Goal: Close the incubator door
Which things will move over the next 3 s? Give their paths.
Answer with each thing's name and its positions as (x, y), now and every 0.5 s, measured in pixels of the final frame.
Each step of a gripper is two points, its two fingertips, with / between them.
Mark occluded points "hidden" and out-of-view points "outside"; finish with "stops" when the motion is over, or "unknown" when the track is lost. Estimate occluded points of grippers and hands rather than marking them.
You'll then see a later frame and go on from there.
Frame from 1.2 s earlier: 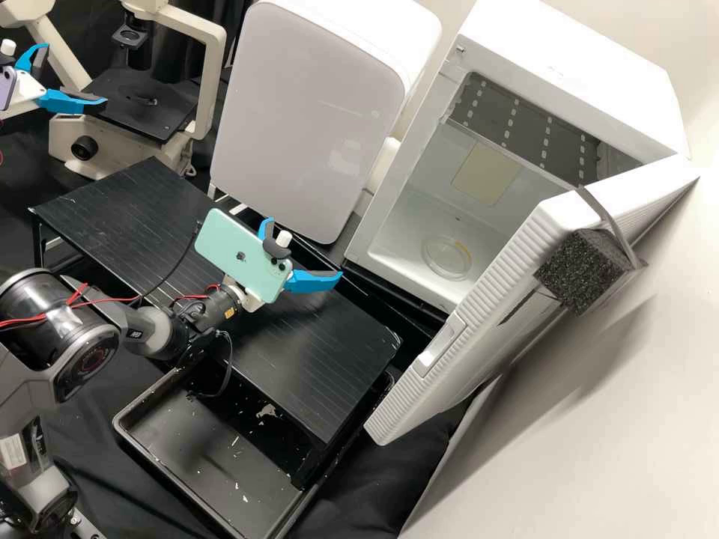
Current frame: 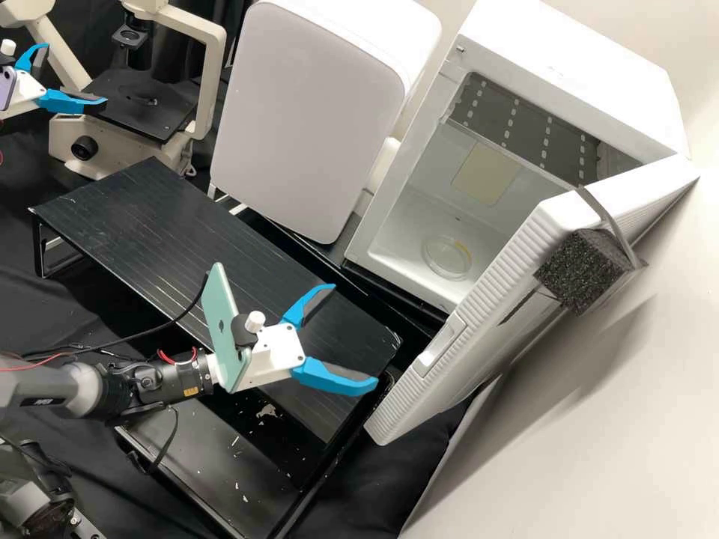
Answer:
white incubator door: (530, 295) (530, 295) (530, 295) (529, 293) (525, 286) (508, 259) (495, 222)
robot's right gripper: (360, 400)/(326, 299) (360, 459)/(351, 347) (386, 482)/(383, 373) (392, 462)/(381, 353) (387, 453)/(372, 340) (365, 390)/(325, 283) (337, 307)/(265, 222)

